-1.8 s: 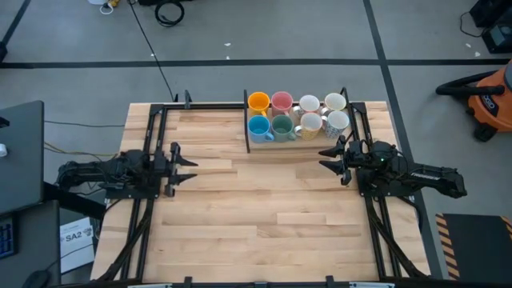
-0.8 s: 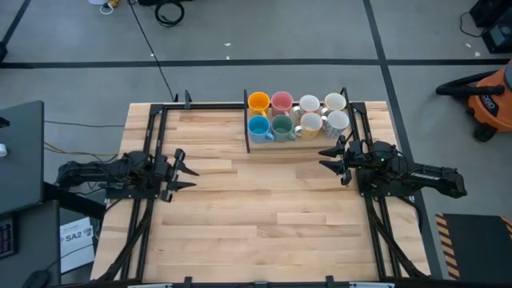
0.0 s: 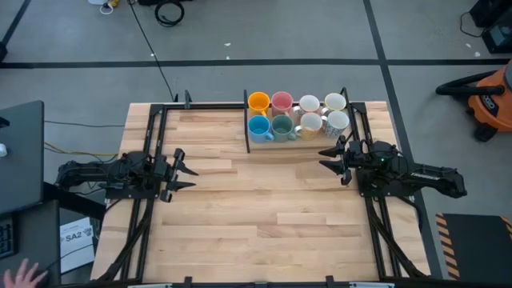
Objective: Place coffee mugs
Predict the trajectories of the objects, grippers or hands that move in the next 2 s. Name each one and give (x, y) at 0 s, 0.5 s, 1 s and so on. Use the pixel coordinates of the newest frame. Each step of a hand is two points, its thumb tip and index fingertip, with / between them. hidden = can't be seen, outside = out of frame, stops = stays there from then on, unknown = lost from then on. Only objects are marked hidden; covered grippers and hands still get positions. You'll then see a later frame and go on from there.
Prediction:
human hand: (8, 270)/(26, 259) (16, 271)/(29, 261) (21, 275)/(34, 265) stops

